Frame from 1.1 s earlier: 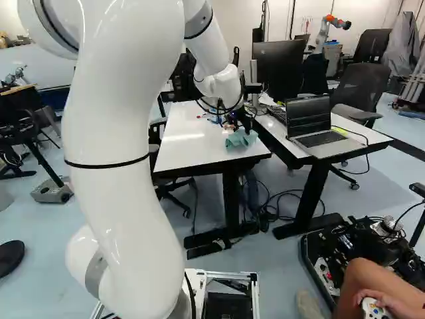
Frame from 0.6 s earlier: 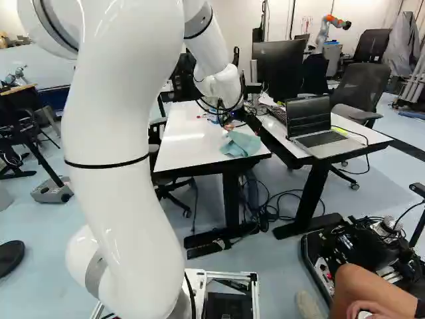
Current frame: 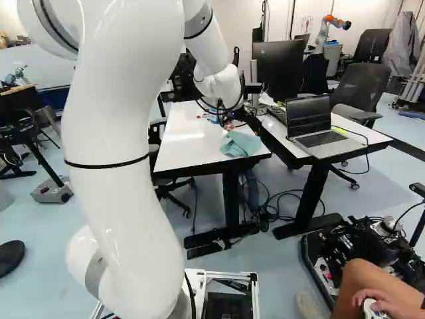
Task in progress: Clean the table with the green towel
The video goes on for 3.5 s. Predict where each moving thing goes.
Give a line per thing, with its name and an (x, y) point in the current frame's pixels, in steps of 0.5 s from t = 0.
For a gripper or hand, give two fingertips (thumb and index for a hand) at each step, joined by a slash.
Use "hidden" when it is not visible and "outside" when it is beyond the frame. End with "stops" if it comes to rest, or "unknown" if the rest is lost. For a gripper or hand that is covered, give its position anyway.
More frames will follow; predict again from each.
hand on the left: outside (379, 309)/(363, 300) (381, 302)/(367, 294) outside outside (365, 318)/(355, 310) (375, 301)/(365, 296) (380, 294)/(369, 292)
hand on the right: (371, 307)/(352, 304) (389, 285)/(369, 282) (394, 280)/(377, 278) (384, 296)/(366, 290) (379, 303)/(361, 295) (381, 297)/(364, 288) (394, 286)/(377, 280) (397, 282)/(382, 276)
robot's right gripper: (233, 131)/(258, 135) (232, 132)/(257, 135) (227, 132)/(252, 136) (220, 134)/(245, 137) (209, 138)/(235, 140) (197, 143)/(224, 144) (189, 148)/(217, 149) (183, 151)/(212, 152)

